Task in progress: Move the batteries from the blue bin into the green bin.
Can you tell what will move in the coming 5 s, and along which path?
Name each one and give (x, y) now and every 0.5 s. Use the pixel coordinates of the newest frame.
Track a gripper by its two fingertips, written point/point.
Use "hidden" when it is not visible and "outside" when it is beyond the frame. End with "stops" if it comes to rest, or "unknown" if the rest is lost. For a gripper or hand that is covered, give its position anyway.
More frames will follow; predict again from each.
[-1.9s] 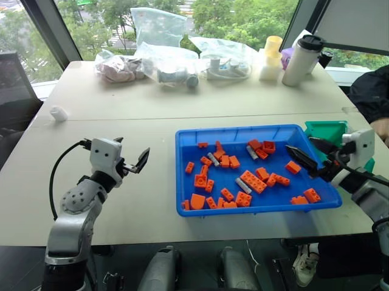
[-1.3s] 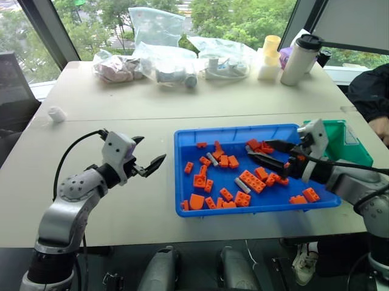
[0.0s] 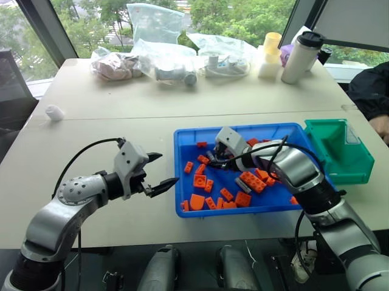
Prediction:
grey battery: (212, 158) (242, 119) (332, 123) (335, 154) stops
grey battery: (243, 186) (243, 186) (243, 186) (243, 186) (243, 186) (243, 186) (243, 187) (246, 186) (261, 183) (252, 182) (253, 179)
long orange brick: (253, 181) (253, 181) (253, 181) (253, 181) (253, 181) (253, 181) (253, 181) (255, 179) hidden (270, 172) (270, 172)
square orange brick: (243, 199) (243, 199) (243, 199) (243, 199) (243, 199) (243, 199) (243, 199) (253, 195) (281, 192) stops
left gripper: (162, 155)/(179, 178) (177, 145)/(196, 167) (201, 144)/(216, 169) (208, 144)/(219, 170) (204, 149)/(213, 177) (204, 156)/(212, 186) stops
right gripper: (208, 163)/(215, 155) (240, 125)/(245, 121) (329, 122)/(333, 119) (336, 133)/(340, 130) (298, 147)/(314, 140) (240, 195)/(247, 180) (237, 195)/(245, 181) (234, 183)/(238, 177) (244, 169)/(249, 165) (254, 179)/(265, 170) (251, 176)/(259, 170)

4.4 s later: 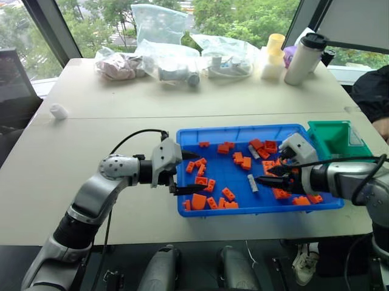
grey battery: (252, 183) (253, 179) (253, 176) (344, 126) (347, 135) hidden (334, 166) (332, 165) hidden hidden (332, 165)
grey battery: (252, 152) (252, 152) (252, 152) (252, 152) (249, 151) (247, 150) (249, 151) (248, 151) (274, 132) (299, 113) (332, 124)
small orange brick: (246, 162) (246, 162) (246, 162) (246, 162) (242, 162) (242, 162) (242, 162) (242, 162) (244, 172) (245, 181) (246, 182)
left gripper: (199, 155)/(208, 186) (201, 155)/(210, 185) (203, 154)/(212, 184) (227, 124)/(238, 151) (235, 129)/(245, 158) (230, 130)/(239, 158) (214, 141)/(222, 170) (213, 140)/(222, 169) (218, 137)/(227, 166) (224, 135)/(232, 163) (231, 134)/(241, 162)
right gripper: (255, 179)/(267, 170) (252, 176)/(260, 170) (249, 173)/(253, 170) (336, 124)/(343, 121) (339, 133)/(347, 130) (307, 122)/(332, 123) (240, 156)/(258, 149) (235, 154)/(255, 147) (265, 134)/(278, 129) (294, 113)/(302, 111) (325, 122)/(333, 120)

